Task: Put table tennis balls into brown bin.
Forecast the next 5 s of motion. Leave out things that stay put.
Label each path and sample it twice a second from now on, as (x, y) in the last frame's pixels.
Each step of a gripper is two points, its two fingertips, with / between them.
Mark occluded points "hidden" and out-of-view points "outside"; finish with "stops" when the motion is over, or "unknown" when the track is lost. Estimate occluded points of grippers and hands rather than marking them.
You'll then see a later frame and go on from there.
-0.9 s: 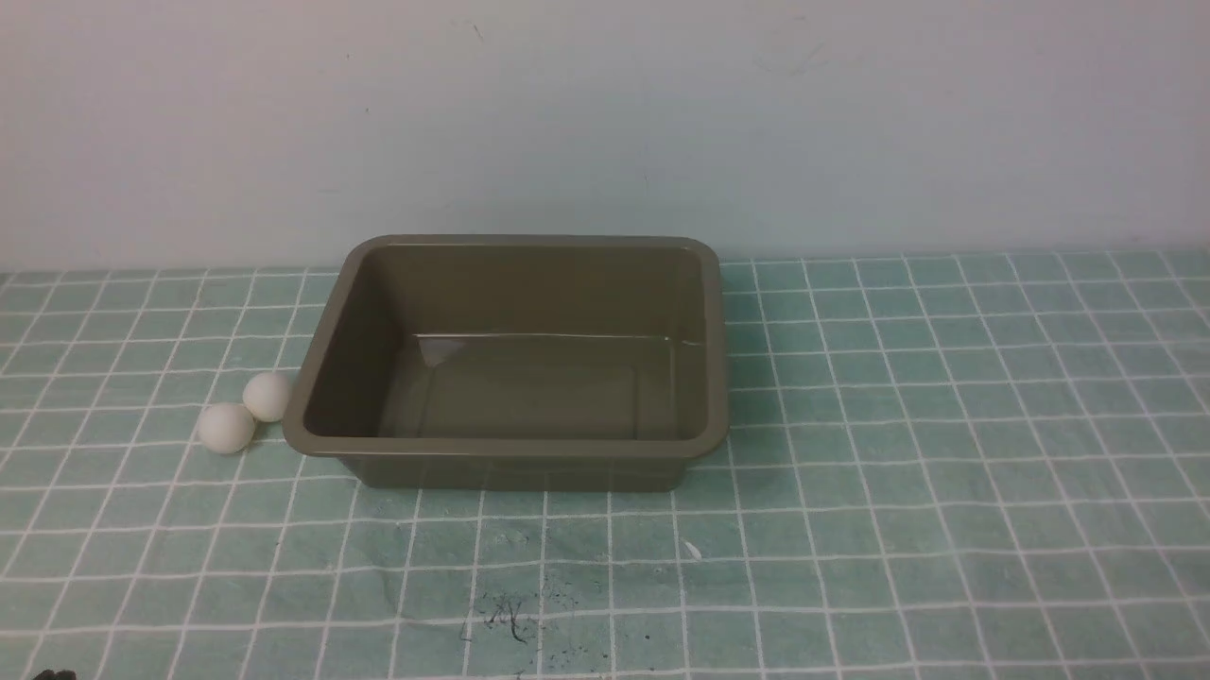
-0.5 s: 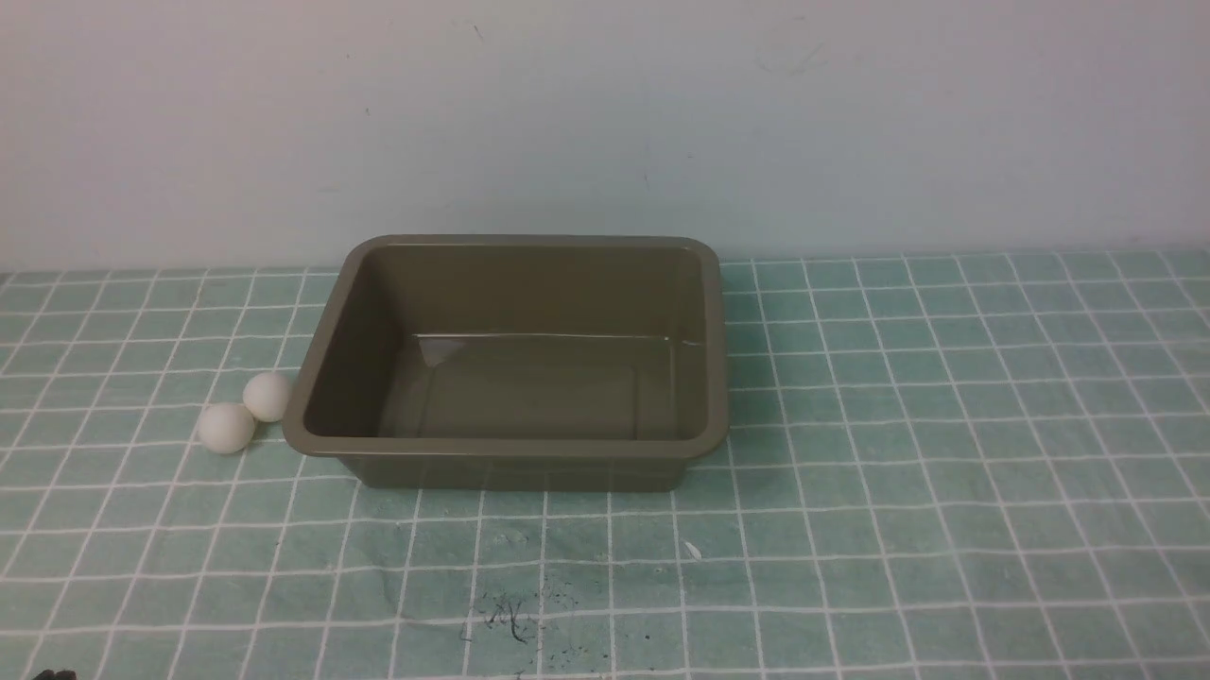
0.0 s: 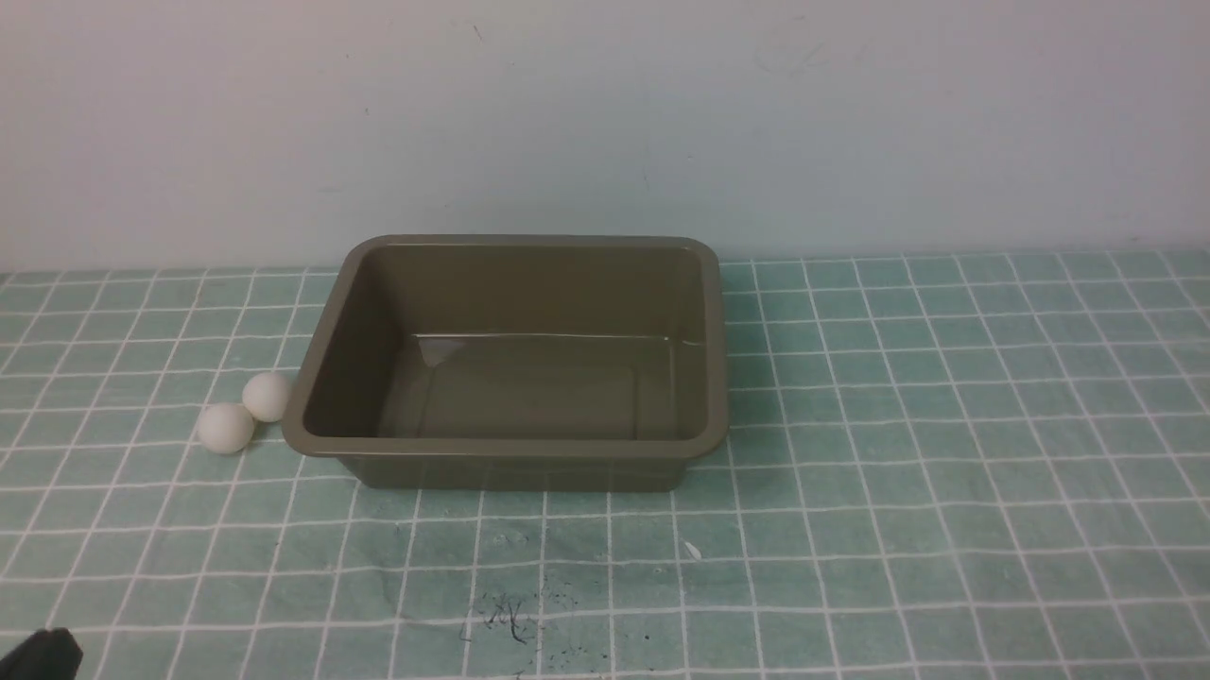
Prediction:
white table tennis ball: (227, 427) (227, 427) (227, 427) (222, 428) (215, 430) hidden hidden (527, 419) (561, 402) (604, 381) (628, 363)
white table tennis ball: (268, 395) (268, 395) (268, 395) (268, 395) (268, 395) (274, 391) (268, 395) (268, 397) (294, 341) (325, 272) (452, 297)
robot's left gripper: outside outside (197, 421)/(197, 421) (165, 364)/(193, 366) (168, 398)/(243, 398) (195, 439)/(255, 434) (308, 253)/(352, 254) (182, 267)/(276, 249) (219, 368)/(294, 360) (221, 348)/(267, 346) (412, 249)/(463, 255)

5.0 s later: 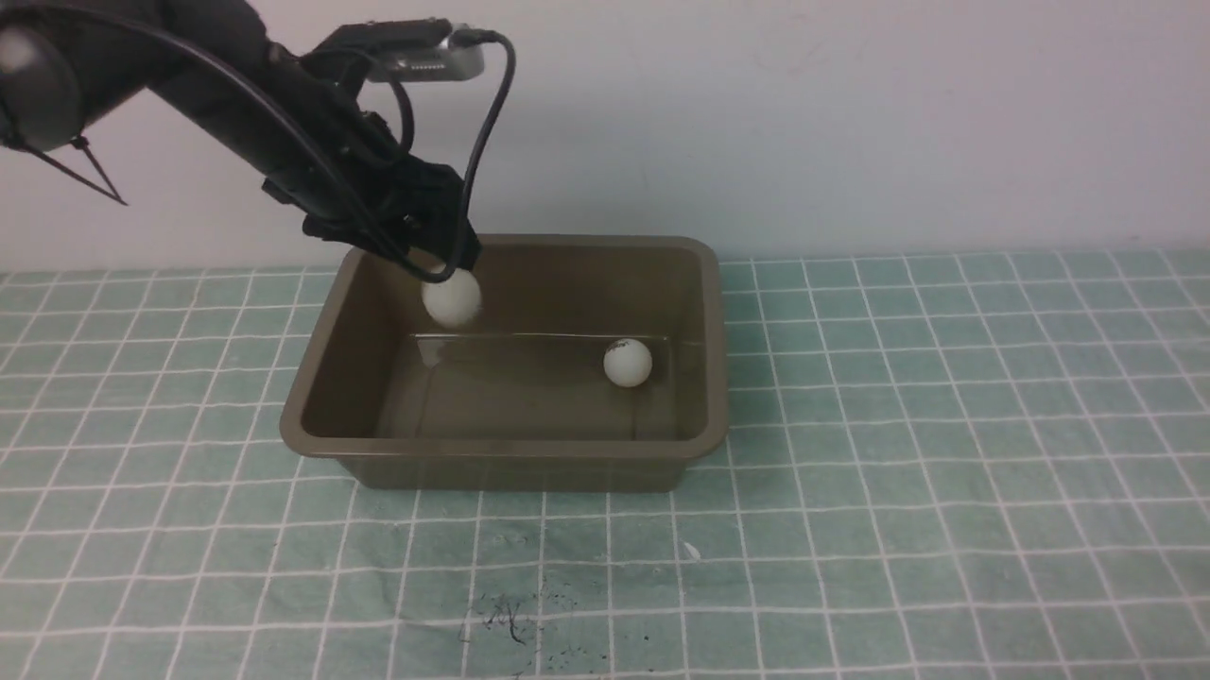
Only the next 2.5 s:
white table tennis ball: (628, 363) (603, 377) (594, 391) stops
white table tennis ball: (452, 297) (551, 414) (579, 446) (583, 449) (579, 450) (573, 447)
robot's left gripper: (412, 249)/(463, 255) (250, 36)/(251, 37) outside outside outside outside

